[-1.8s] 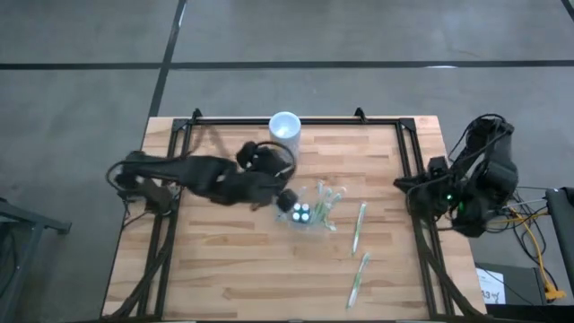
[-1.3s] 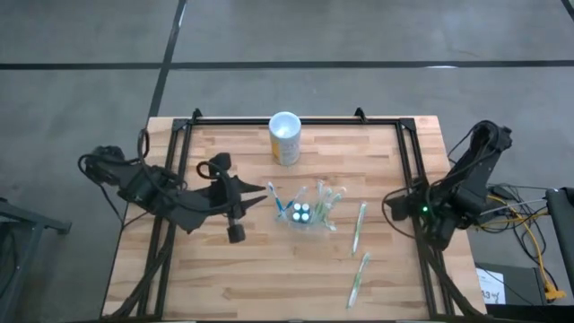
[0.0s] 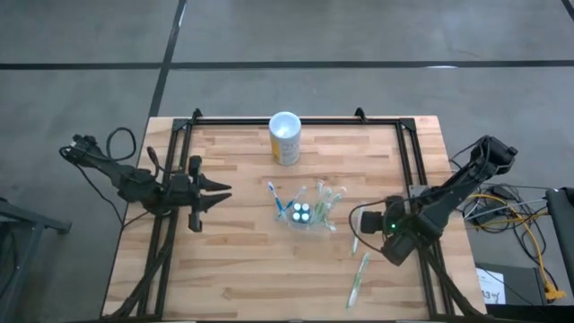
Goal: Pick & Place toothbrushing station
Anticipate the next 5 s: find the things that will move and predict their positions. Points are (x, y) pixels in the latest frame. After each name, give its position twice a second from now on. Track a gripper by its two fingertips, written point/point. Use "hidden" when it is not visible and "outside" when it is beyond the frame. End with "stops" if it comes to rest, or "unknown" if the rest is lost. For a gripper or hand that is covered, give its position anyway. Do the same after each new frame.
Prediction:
robot's left gripper: (231, 186)/(231, 192) (234, 194)/(234, 200) (220, 199)/(219, 204) (222, 202)/(221, 208) stops
robot's right gripper: (367, 217)/(370, 217) (365, 219)/(368, 219) (364, 221)/(367, 221) (363, 221)/(366, 221) (362, 222)/(364, 222) (358, 216)/(363, 217) (358, 207)/(363, 209) (370, 207)/(374, 209) (363, 207)/(366, 208) stops

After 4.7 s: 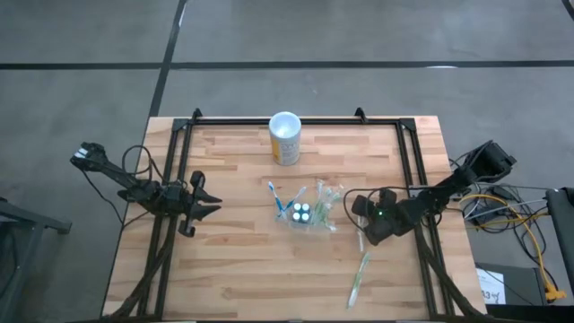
green wrapped toothbrush: (360, 229) (361, 231) (370, 216) (360, 209) (349, 202) (337, 198) (325, 199) (325, 201) (320, 195) (311, 195) (302, 195)
robot's right gripper: (362, 207)/(364, 208) (363, 208)/(363, 208) (367, 190)/(367, 190) (365, 176)/(365, 176) (355, 186)/(355, 186) (343, 181)/(343, 181) (332, 189)/(332, 189) (331, 190)/(331, 190) (330, 181)/(330, 181) (321, 181)/(321, 181) (312, 191)/(312, 191)

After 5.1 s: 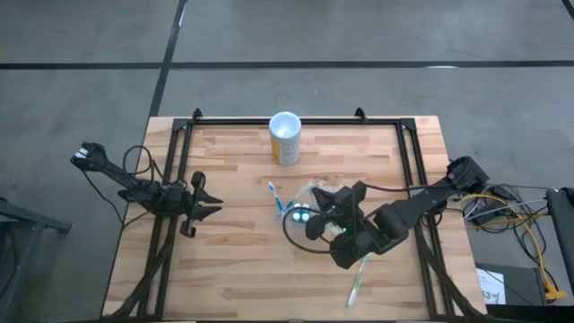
green wrapped toothbrush: (300, 195) (323, 193) (323, 196) (323, 199) (322, 201) (320, 203) stops
robot's right gripper: (314, 189)/(314, 189) (327, 175)/(327, 175) (333, 184)/(334, 184) (332, 189)/(332, 189) (331, 195)/(331, 195) (329, 192)/(329, 192) (321, 193)/(321, 193) (321, 189)/(321, 189) (319, 194)/(319, 194) (320, 196)/(320, 196) (318, 202)/(318, 202)

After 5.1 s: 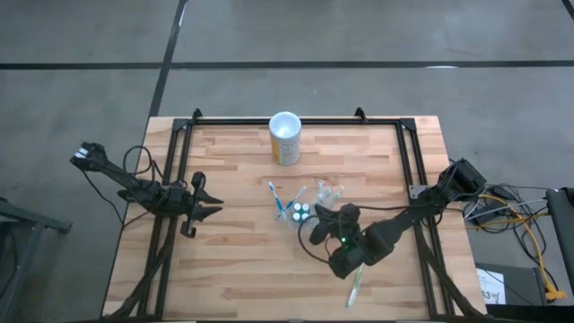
robot's right gripper: (316, 205)/(316, 205) (317, 208)/(317, 208) (317, 208)/(317, 208) (316, 208)/(319, 206) (324, 192)/(329, 189) (347, 190)/(350, 187) (370, 205)/(372, 205) (376, 229)/(382, 229) (374, 252)/(382, 252) (366, 260)/(374, 260) (367, 259)/(373, 261)

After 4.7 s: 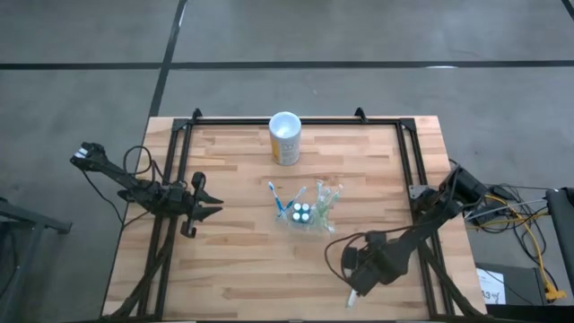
green wrapped toothbrush: (358, 281) (358, 281) (358, 281) (358, 280) (354, 264) (347, 238) (340, 212) (353, 200) (366, 191) (368, 197) (354, 214)
robot's right gripper: (366, 260)/(374, 261) (367, 260)/(372, 261) (365, 260)/(369, 261) (366, 260)/(366, 260) (369, 236)/(369, 236) (347, 206)/(347, 206) (344, 200)/(344, 200) (355, 187)/(355, 187) (371, 177)/(371, 177) (374, 182)/(374, 182) (361, 191)/(361, 191)

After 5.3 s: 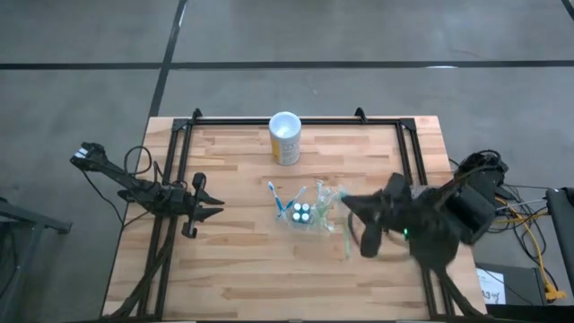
green wrapped toothbrush: (345, 224) (325, 221) (312, 206) (318, 182) (342, 178) (348, 185) (343, 193) (330, 201) (320, 207) stops
robot's right gripper: (344, 195)/(344, 195) (311, 201)/(311, 201) (302, 191)/(302, 191) (310, 164)/(310, 164) (342, 161)/(342, 161) (356, 171)/(356, 171) (352, 179)/(352, 179) (335, 187)/(335, 186) (321, 193)/(321, 193) (319, 197)/(319, 197) (320, 200)/(320, 200)

